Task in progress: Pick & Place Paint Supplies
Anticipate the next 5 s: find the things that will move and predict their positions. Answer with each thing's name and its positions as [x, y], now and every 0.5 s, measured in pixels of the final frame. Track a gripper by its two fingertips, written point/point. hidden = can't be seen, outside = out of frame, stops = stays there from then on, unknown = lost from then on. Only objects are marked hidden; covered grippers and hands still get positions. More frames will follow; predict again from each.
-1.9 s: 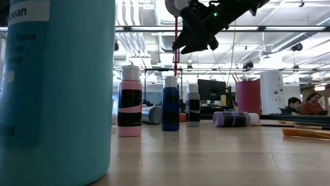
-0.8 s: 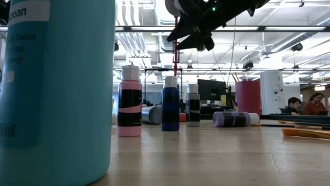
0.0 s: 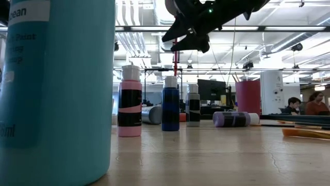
large gray paint bottle: [146, 115] [146, 115] [146, 115] [146, 115] [146, 115] [146, 115] [146, 115] [146, 115] [146, 115] [145, 88] [143, 49]
robot's left gripper: [109, 32]/[110, 18] [115, 43]/[116, 30] [119, 41]/[122, 27] [128, 41]/[134, 31] [136, 61]/[138, 61] [149, 75]/[139, 82] [151, 92]/[137, 98] [156, 105]/[142, 112] [155, 116]/[143, 123] [154, 92]/[147, 98] [153, 29]/[148, 38]
robot's right gripper: [163, 41]/[171, 50] [164, 42]/[170, 48] [165, 46]/[172, 53] [173, 58]/[183, 67] [181, 55]/[189, 62] [189, 63]/[197, 69] [198, 71]/[205, 74] [200, 74]/[206, 76] [203, 78]/[209, 80] [205, 77]/[210, 79] [194, 58]/[200, 64]

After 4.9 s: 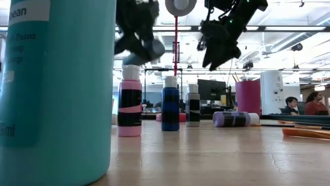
large gray paint bottle: [144, 54] [138, 32] hidden hidden hidden hidden hidden [186, 4] [183, 6] [172, 5] [162, 3]
robot's left gripper: [154, 43]/[149, 50] [148, 27]/[142, 37] [155, 24]/[146, 34] outside outside outside outside outside outside outside outside
robot's right gripper: [202, 66]/[208, 70] [181, 33]/[186, 42] outside/[173, 9] outside outside outside outside outside/[177, 1] outside/[169, 1] outside outside

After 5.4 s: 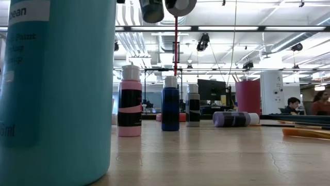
large gray paint bottle: [151, 1] [146, 3] [140, 4] [136, 5] hidden hidden hidden hidden hidden hidden hidden
robot's left gripper: outside outside outside outside [101, 23]/[107, 22] [83, 46]/[89, 46] [82, 59]/[88, 59] [82, 70]/[89, 71] [84, 76]/[90, 76] [83, 74]/[95, 74] [83, 49]/[94, 48]
robot's right gripper: outside outside outside [167, 3]/[171, 14] [186, 40]/[193, 46] [194, 31]/[202, 40] [197, 34]/[203, 41] stops

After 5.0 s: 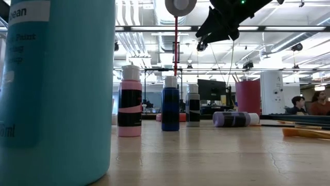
robot's left gripper: [83, 49]/[94, 48] [111, 29]/[114, 21] [115, 17]/[114, 6] [111, 5]/outside outside outside outside outside outside outside [71, 14]/outside
robot's right gripper: [196, 37]/[203, 43] [196, 35]/[203, 43] [194, 33]/[202, 41] [193, 30]/[200, 37] stops

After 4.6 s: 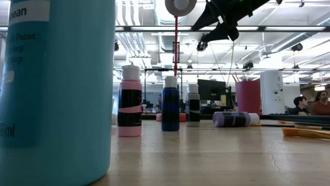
robot's left gripper: outside [78, 13]/outside [103, 35]/outside [120, 43]/outside [130, 41]/outside outside outside outside outside stops
robot's right gripper: [193, 30]/[202, 41] [193, 30]/[202, 41] [193, 31]/[202, 41] [193, 30]/[202, 41] [193, 31]/[201, 40] [193, 31]/[201, 40] outside/[191, 9] outside outside outside outside

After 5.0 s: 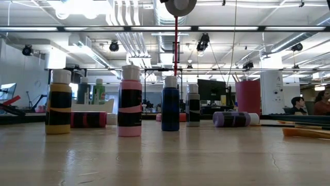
large teal paint bottle: hidden hidden hidden [154, 0] [154, 0] [152, 0] [143, 2] [133, 3] [119, 14] [98, 39] [76, 64]
robot's left gripper: outside outside outside outside outside outside outside outside outside [90, 23]/[95, 24] [75, 42]/[80, 42]
robot's right gripper: outside outside outside outside outside outside outside outside [157, 3]/[162, 20] [185, 33]/[192, 36] [211, 28]/[218, 32]

